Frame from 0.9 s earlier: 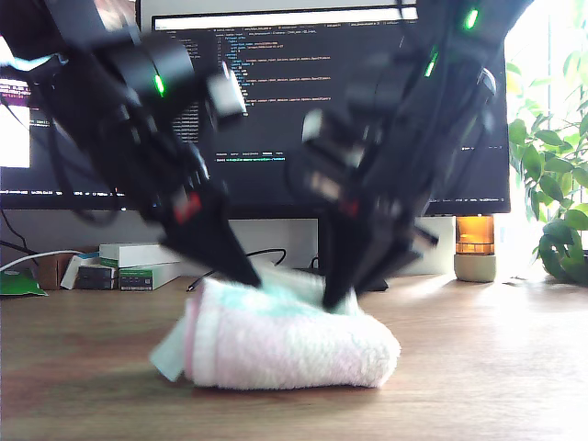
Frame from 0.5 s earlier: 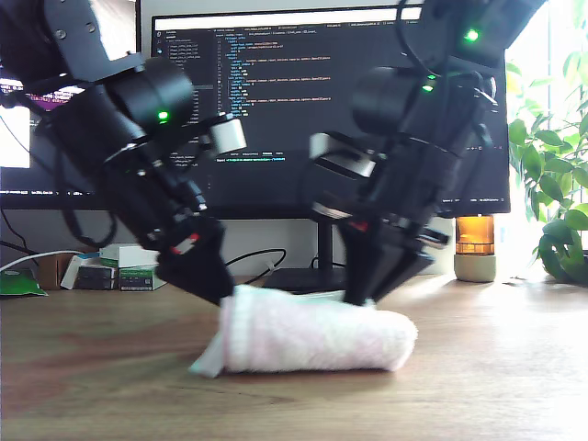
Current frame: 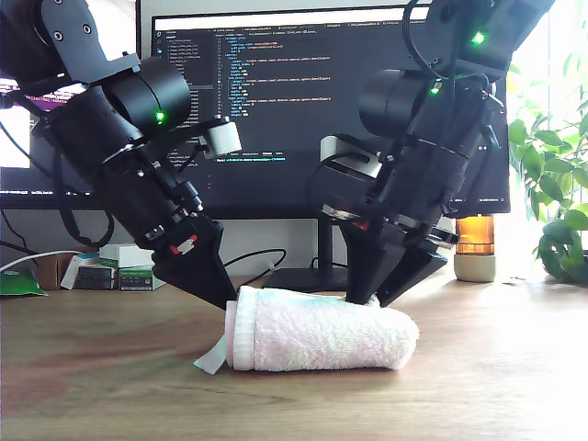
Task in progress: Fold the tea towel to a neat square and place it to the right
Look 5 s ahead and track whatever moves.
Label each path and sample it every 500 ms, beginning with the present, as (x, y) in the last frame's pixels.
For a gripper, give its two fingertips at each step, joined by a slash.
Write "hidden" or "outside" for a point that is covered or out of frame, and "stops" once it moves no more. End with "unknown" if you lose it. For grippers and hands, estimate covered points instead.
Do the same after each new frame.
pastel pink and mint tea towel: (317, 329) (319, 329) (319, 329) (319, 329) (319, 329) (319, 329) (321, 331) (321, 330) (318, 325) (390, 323) (458, 324)
left gripper: (234, 313)/(241, 307) (223, 294)/(228, 288) (208, 209)/(215, 204) (184, 135)/(191, 129) (138, 130)/(145, 121) (150, 123)/(159, 111) (149, 125)/(158, 113) (149, 127)/(158, 115) stops
right gripper: (354, 311)/(377, 308) (340, 259)/(363, 264) (345, 188)/(358, 190) (342, 139)/(349, 139) (308, 198)/(318, 201) (296, 280)/(307, 283) (306, 299)/(315, 299) (313, 312)/(322, 310) (315, 316)/(326, 313) (386, 317)/(397, 316) (453, 318)/(464, 318)

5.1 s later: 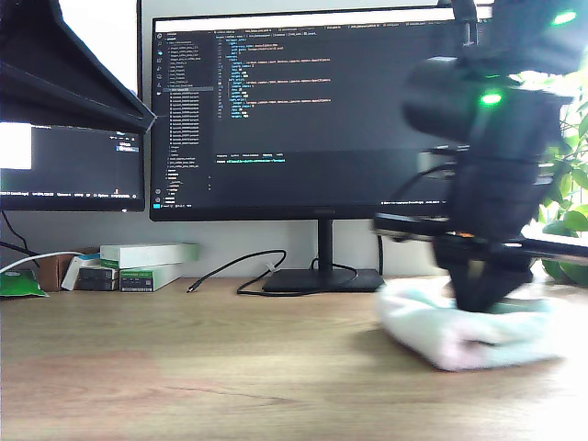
pastel pink and mint tea towel: (471, 324) (536, 337) (586, 347) stops
left gripper: (147, 130)/(156, 118) (149, 126)/(158, 113) (150, 122)/(159, 108) (151, 119)/(161, 106) (153, 112)/(163, 100) (134, 89)/(142, 81) outside (5, 147)/(7, 141) outside outside outside
right gripper: (467, 319)/(478, 319) (534, 323)/(539, 323) (586, 325)/(586, 325) outside outside (526, 210)/(534, 208) outside outside outside outside outside

